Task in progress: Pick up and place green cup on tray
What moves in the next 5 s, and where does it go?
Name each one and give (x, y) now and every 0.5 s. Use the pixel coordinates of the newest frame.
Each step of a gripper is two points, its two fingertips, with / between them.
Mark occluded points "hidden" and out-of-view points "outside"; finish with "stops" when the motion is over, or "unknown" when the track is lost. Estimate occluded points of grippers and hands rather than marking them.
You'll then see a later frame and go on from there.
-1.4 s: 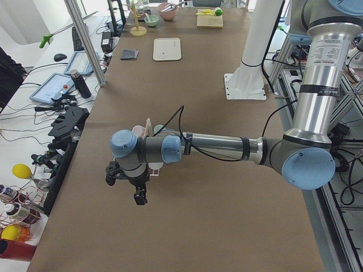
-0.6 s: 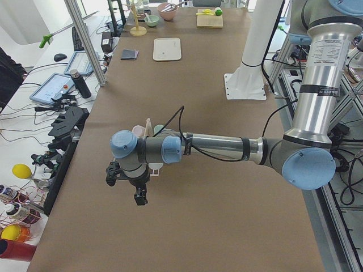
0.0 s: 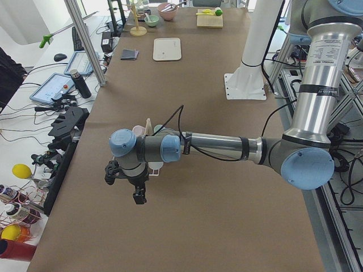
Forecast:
robot's left gripper: (145, 201)/(147, 181) (144, 200)/(147, 180) (144, 198)/(146, 177) (143, 197)/(146, 176) (142, 194)/(145, 174) (141, 168)/(145, 149) (145, 141)/(153, 124) (157, 124)/(167, 111) (165, 117)/(177, 107) (170, 115)/(183, 108) (167, 110)/(182, 112)
robot's right gripper: (185, 5)/(187, 1) (185, 5)/(187, 0) (185, 5)/(186, 0) (185, 7)/(186, 2) (185, 9)/(186, 4) (178, 13)/(179, 9) (171, 25)/(172, 22) (169, 33)/(169, 30) (168, 39)/(169, 35) (168, 39)/(168, 36) (167, 40)/(167, 38)

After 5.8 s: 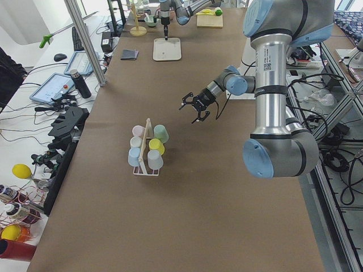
cream rectangular tray: (167, 49) (167, 49) (167, 49) (167, 49) (167, 50) (166, 52) (164, 55) (164, 64) (167, 76) (169, 86) (169, 86)
robot's left gripper: (180, 111)/(191, 124) (181, 112)/(188, 126) (181, 122)/(187, 135) (178, 121)/(183, 134) (173, 125)/(177, 138) (169, 125)/(173, 139) (165, 126)/(169, 140) (160, 126)/(164, 139) (155, 125)/(160, 138) (154, 127)/(159, 140) (154, 128)/(159, 141)
robot's right gripper: (166, 40)/(166, 39) (166, 40)/(166, 39) (166, 40)/(166, 39) (166, 41)/(166, 39) (166, 40)/(166, 40) (165, 40)/(165, 40) (163, 43)/(163, 43) (163, 57)/(163, 57) (166, 69)/(166, 69) (169, 72)/(169, 72) (170, 72)/(170, 72)

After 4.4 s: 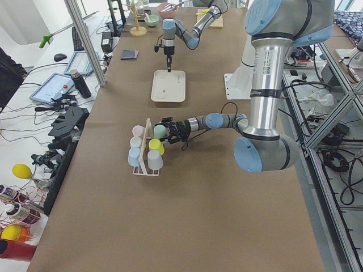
pale green cup: (161, 133) (161, 133) (161, 132) (160, 132) (160, 129) (160, 127) (161, 126) (161, 124) (162, 122) (163, 119) (168, 114)
robot's left gripper: (154, 126)/(159, 140) (154, 127)/(159, 140) (154, 127)/(158, 140) (152, 129)/(156, 138) (152, 127)/(155, 136) (152, 124)/(156, 133) (153, 123)/(156, 133) (154, 121)/(157, 131) (154, 114)/(157, 125) (154, 113)/(158, 124) (157, 113)/(163, 125)
robot's right gripper: (169, 72)/(169, 72) (169, 72)/(169, 72) (169, 72)/(169, 70) (162, 61)/(163, 57) (158, 40)/(159, 36) (165, 21)/(165, 17) (174, 11)/(175, 7) (179, 5)/(180, 1) (181, 4)/outside stops

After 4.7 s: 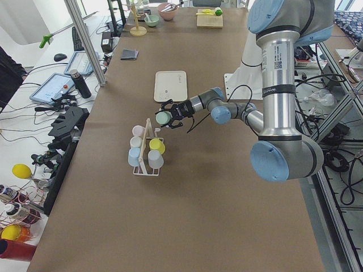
pale green cup: (164, 117) (170, 112) (176, 106) (182, 101) (183, 88) (185, 75) (183, 67) (179, 64) (175, 61) (170, 62) (166, 65)
robot's left gripper: (155, 114)/(159, 126) (159, 108)/(165, 119) (165, 101)/(173, 110) (173, 101)/(182, 106) (176, 86)/(185, 88) (180, 76)/(189, 75) (182, 74)/(190, 71) (185, 73)/(194, 69) (174, 65)/(182, 61) (164, 69)/(171, 64) (159, 72)/(165, 66)

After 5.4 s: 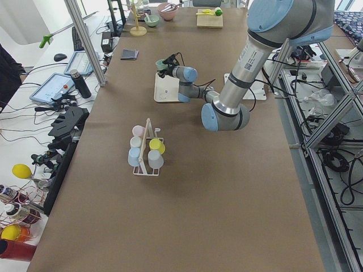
pale green cup: (162, 66) (163, 68) (165, 70) (168, 74) (170, 76) (170, 76) (170, 77) (170, 77) (170, 79) stops
robot's left gripper: (158, 72)/(164, 66) (159, 73)/(165, 68) (163, 75)/(170, 71) (165, 78)/(172, 74) (165, 79)/(172, 76) stops

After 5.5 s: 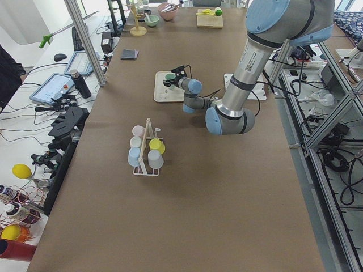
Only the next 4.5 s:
robot's left gripper: (164, 80)/(175, 76) (167, 78)/(178, 74) (168, 71)/(179, 67) (166, 73)/(176, 69) (161, 83)/(170, 77) (149, 87)/(158, 78) (135, 108)/(145, 96) (135, 141)/(141, 126) (140, 183)/(146, 164) (144, 207)/(149, 186)

